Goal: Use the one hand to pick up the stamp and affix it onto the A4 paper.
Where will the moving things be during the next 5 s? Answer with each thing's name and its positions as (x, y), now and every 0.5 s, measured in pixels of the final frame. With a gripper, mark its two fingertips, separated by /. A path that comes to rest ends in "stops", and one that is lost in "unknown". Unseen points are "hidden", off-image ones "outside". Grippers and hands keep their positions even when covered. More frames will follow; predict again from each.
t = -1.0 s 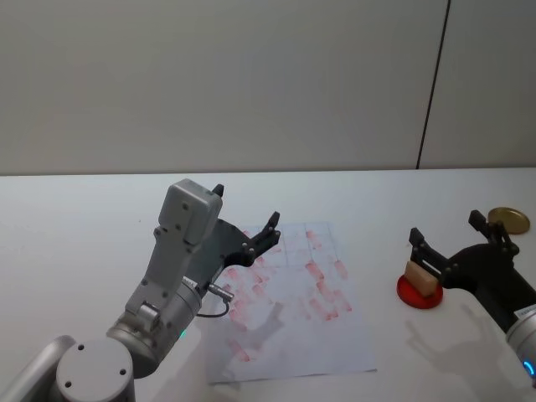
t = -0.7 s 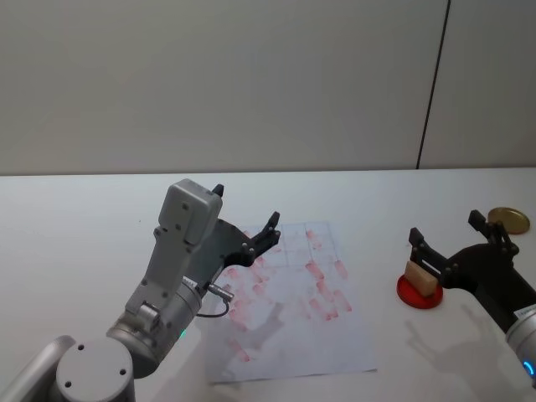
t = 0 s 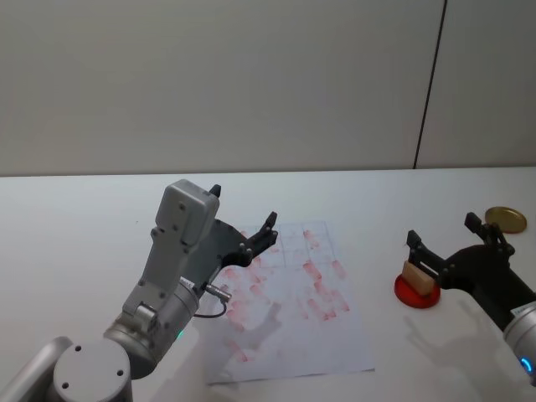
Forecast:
wooden block stamp: (421, 278) (421, 278) (421, 278) (421, 277) (421, 277) (422, 276) (422, 276) (412, 263) (381, 247) (354, 273) (339, 299)
robot's right gripper: (405, 246)/(458, 228) (408, 256)/(457, 239) (404, 265)/(451, 248) (401, 276)/(447, 259) (399, 282)/(443, 265) (406, 281)/(431, 272) (411, 281)/(421, 277) (404, 269)/(414, 265) (372, 255)/(381, 250) (341, 281)/(350, 275) (329, 310)/(338, 303)

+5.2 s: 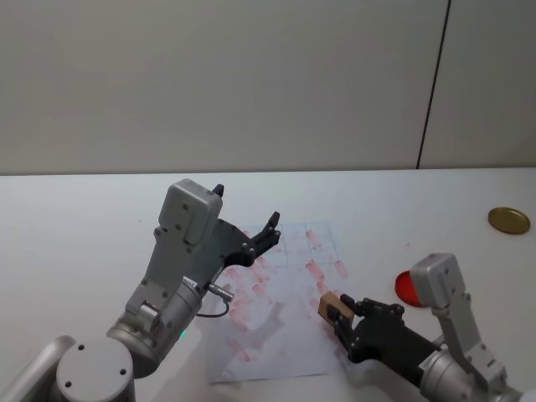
wooden block stamp: (336, 310) (333, 327) (332, 329) (334, 313) (351, 286) (390, 257) (418, 255) (427, 264) (425, 273) (426, 277) (427, 277)
robot's right gripper: (328, 319)/(337, 312) (326, 334)/(335, 327) (325, 339)/(334, 332) (323, 338)/(332, 331) (338, 293)/(348, 287) (384, 262)/(394, 256) (412, 261)/(422, 257) (416, 271)/(426, 267) (410, 278)/(424, 272) (401, 275)/(437, 261) (405, 261)/(452, 243)

